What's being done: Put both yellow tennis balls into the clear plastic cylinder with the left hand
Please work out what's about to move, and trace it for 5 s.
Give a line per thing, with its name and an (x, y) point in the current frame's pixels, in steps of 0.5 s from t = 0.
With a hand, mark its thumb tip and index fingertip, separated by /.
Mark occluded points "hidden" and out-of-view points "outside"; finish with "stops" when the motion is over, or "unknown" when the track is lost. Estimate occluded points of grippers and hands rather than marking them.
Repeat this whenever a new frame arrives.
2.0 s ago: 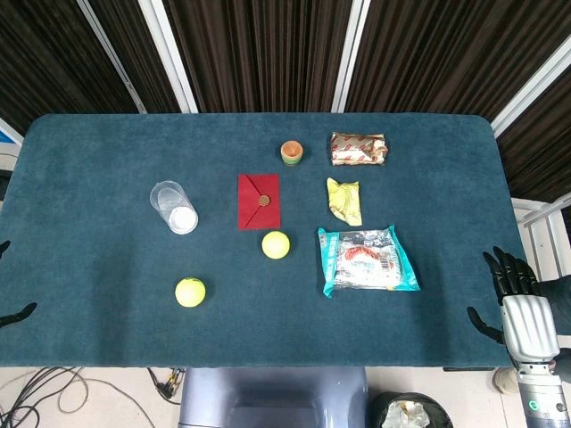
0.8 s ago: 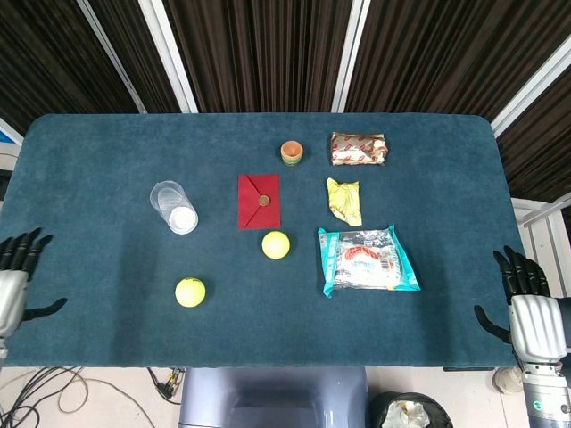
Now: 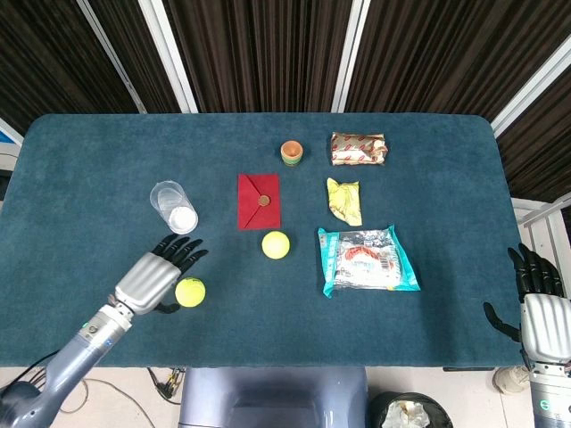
yellow tennis ball: (190, 292) (190, 292) (190, 292) (189, 288) (189, 264) (187, 214) (161, 187) (160, 186) (170, 198) (181, 215) (183, 215)
left robot hand: (179, 307)/(207, 251) (194, 322)/(226, 276) (192, 318)/(219, 279) (190, 305)/(209, 277) (193, 280)/(207, 253) (193, 230)/(204, 199) (170, 203)/(176, 172) (168, 201)/(174, 171) (175, 206)/(180, 174) (187, 210)/(195, 174) (230, 241)/(248, 200)

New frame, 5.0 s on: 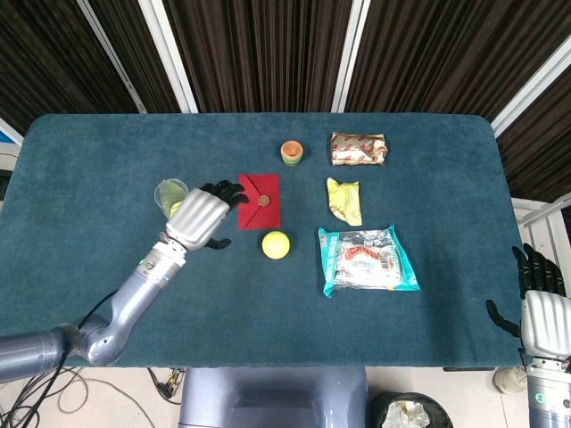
yellow tennis ball: (276, 244) (276, 244) (276, 244) (277, 244) hidden (240, 206) (176, 184) (168, 191) (168, 193) (174, 202) (176, 203)
left robot hand: (230, 241)/(248, 200) (255, 259)/(278, 216) (269, 267)/(291, 226) (280, 258)/(295, 233) (269, 247)/(281, 222) (250, 220)/(259, 195) (187, 197)/(193, 174) (180, 202)/(185, 180) (178, 205)/(184, 183) (178, 208)/(186, 177) (140, 234)/(148, 189)

